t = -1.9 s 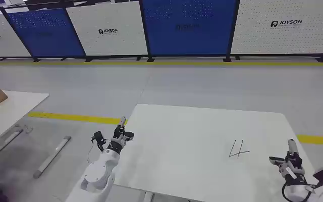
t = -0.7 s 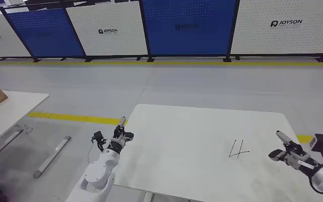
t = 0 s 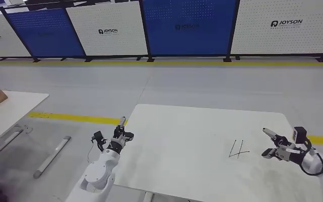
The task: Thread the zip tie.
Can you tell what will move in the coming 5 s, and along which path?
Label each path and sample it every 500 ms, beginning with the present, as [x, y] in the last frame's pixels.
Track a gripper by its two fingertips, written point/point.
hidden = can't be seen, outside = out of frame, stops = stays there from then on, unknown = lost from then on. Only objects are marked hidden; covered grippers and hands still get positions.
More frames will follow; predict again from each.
black zip tie: [239, 153] [239, 153] [239, 153] [239, 153] [239, 153] [239, 153] [239, 153] [239, 153] [240, 151] [241, 149] [241, 146]
robot's right gripper: [264, 128]/[262, 152] [254, 143]/[261, 164] [253, 142]/[259, 162] [247, 140]/[258, 156] [244, 140]/[255, 156] [244, 144]/[253, 158] [243, 147]/[249, 157] [243, 148]/[247, 155] [245, 152]/[245, 152] [248, 149]/[248, 149] [248, 145]/[248, 145]

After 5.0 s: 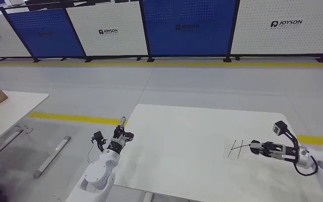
black zip tie: [241, 146] [226, 148] [217, 148] [212, 147] [204, 144] [195, 141] [192, 139] stops
robot's left gripper: [130, 132]/[123, 115] [130, 132]/[123, 115] [134, 131]/[129, 115] [159, 134]/[163, 120] [175, 146]/[182, 136] [180, 148]/[185, 138] [187, 150]/[193, 140] [190, 143]/[192, 128] [192, 143]/[195, 131] [196, 135]/[196, 135] [194, 136]/[195, 132]
robot's right gripper: [248, 145]/[248, 145] [233, 144]/[233, 144] [226, 147]/[226, 147] [227, 145]/[227, 145] [209, 144]/[209, 144] [207, 139]/[207, 139] [200, 139]/[200, 139] stops

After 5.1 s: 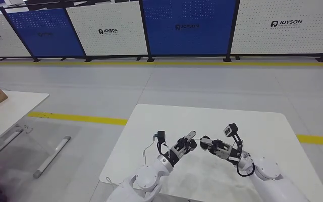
black zip tie: [192, 139] [191, 139] [191, 139] [190, 138] [188, 137] [184, 134] [180, 130] [176, 126] [175, 123] [181, 125] [186, 132]
robot's left gripper: [194, 139]/[195, 130] [194, 138]/[194, 133] [196, 138]/[196, 134] [196, 136]/[196, 136] [195, 136]/[195, 136] [190, 133]/[190, 133] [184, 126]/[184, 126] [183, 126]/[183, 126] [180, 120]/[180, 120] [186, 120]/[186, 120] [192, 132]/[192, 132]
robot's right gripper: [200, 139]/[200, 139] [199, 139]/[199, 139] [199, 139]/[199, 139] [198, 139]/[198, 139] [207, 134]/[200, 145] [218, 133]/[204, 147] stops

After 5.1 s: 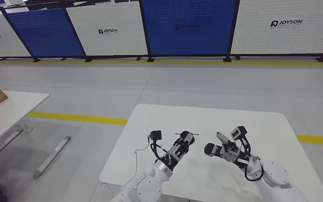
black zip tie: [187, 134] [186, 135] [185, 137] [184, 139] stops
robot's left gripper: [193, 132]/[193, 132] [191, 133]/[191, 133] [189, 141]/[189, 141] stops
robot's right gripper: [218, 133]/[204, 147] [218, 133]/[204, 147] [218, 133]/[204, 147] [218, 133]/[204, 147] [228, 127]/[224, 141] [225, 129]/[229, 144] [228, 126]/[246, 136] [222, 128]/[244, 138] [217, 136]/[240, 145] [218, 136]/[242, 144] [220, 139]/[240, 146]

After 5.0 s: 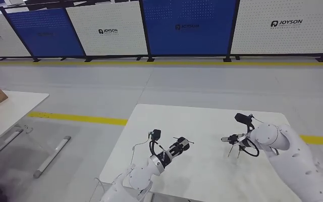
black zip tie: [232, 148] [232, 148] [232, 148] [232, 148] [232, 148] [232, 148] [232, 147] [237, 146] [240, 143] stops
robot's right gripper: [220, 139]/[240, 146] [225, 144]/[238, 148] [225, 145]/[237, 149] [224, 145]/[236, 149] [225, 145]/[234, 149] [228, 148]/[231, 149] [230, 147]/[231, 147] [235, 146]/[235, 146] [237, 142]/[237, 142] stops

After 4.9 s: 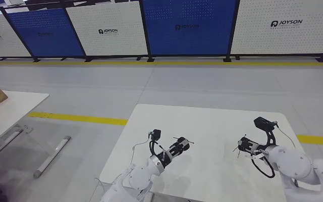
black zip tie: [240, 143] [238, 138] [234, 135] [226, 132] [221, 131] [211, 131] [206, 133] [206, 134] stops
robot's right gripper: [237, 142]/[237, 142] [237, 134]/[237, 134] [233, 134]/[233, 134] [221, 130]/[221, 130] [220, 130]/[220, 130] [210, 128]/[210, 128] [205, 131]/[205, 131] stops

